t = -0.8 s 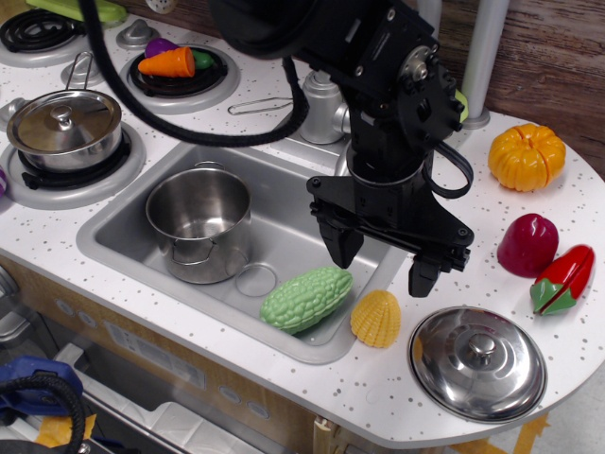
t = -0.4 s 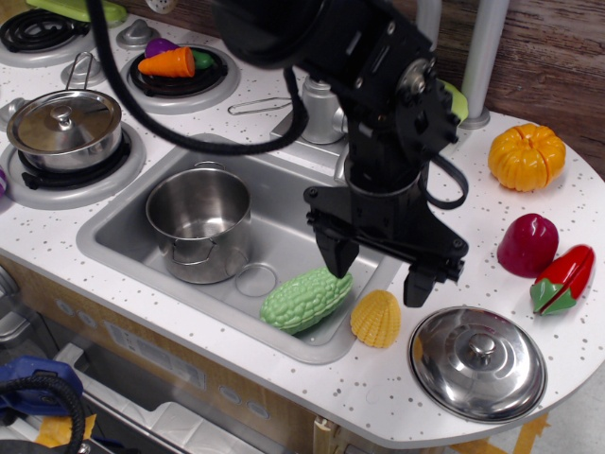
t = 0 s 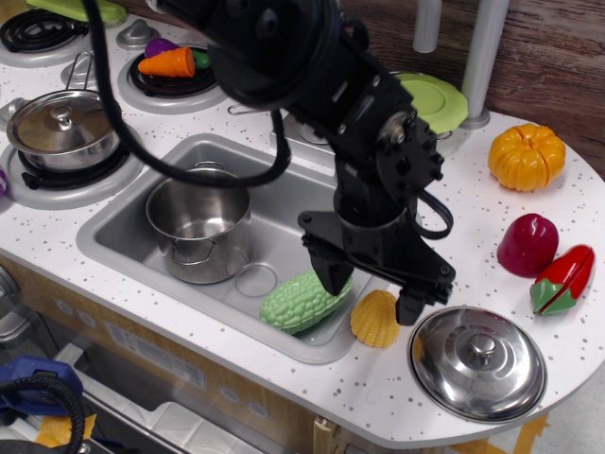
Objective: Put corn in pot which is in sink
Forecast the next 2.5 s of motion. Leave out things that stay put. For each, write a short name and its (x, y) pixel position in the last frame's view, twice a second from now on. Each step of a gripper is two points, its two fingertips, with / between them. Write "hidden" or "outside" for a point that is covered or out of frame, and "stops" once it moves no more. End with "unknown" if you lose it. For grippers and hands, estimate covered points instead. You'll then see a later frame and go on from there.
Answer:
yellow toy corn: (375, 319) (357, 302) (338, 284) (310, 260) (238, 201) (206, 195)
black robot gripper: (334, 293)/(406, 323) (322, 285)/(386, 314) (309, 277)/(366, 305) (287, 261)/(334, 287) (223, 199)/(258, 226) (193, 192)/(225, 219)

